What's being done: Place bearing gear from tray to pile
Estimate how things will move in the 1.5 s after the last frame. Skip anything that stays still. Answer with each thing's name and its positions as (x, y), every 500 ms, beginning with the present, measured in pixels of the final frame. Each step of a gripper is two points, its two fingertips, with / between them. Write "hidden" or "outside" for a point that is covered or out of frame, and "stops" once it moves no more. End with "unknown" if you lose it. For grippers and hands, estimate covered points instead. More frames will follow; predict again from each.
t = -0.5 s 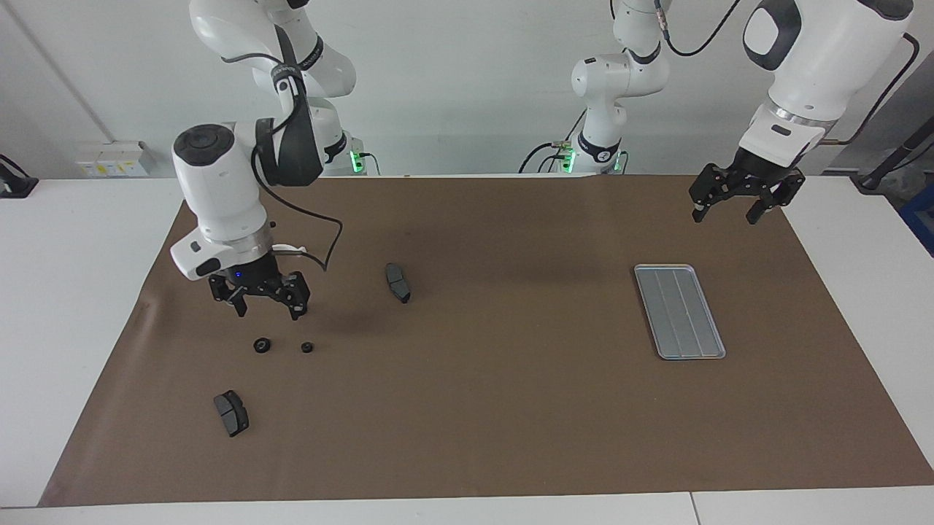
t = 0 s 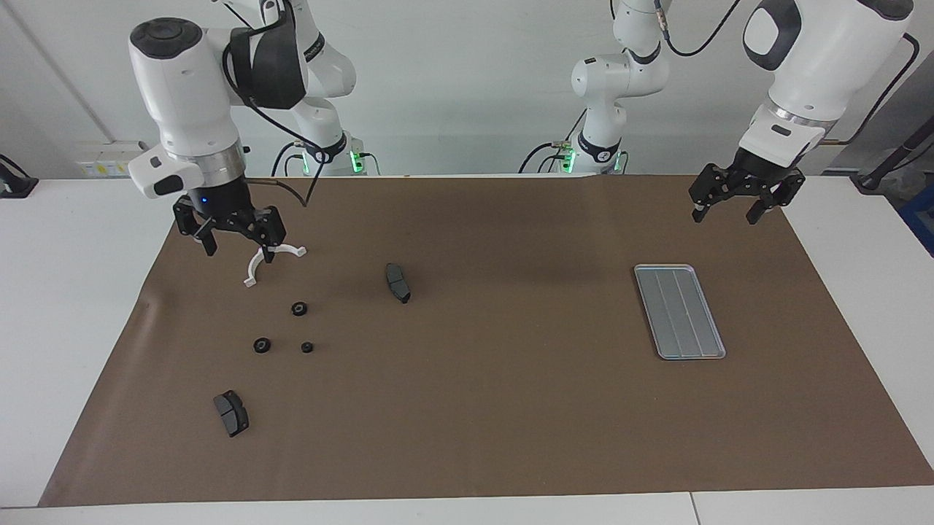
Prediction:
robot's right gripper: (212, 248)/(266, 255) (192, 197)/(243, 205) stops

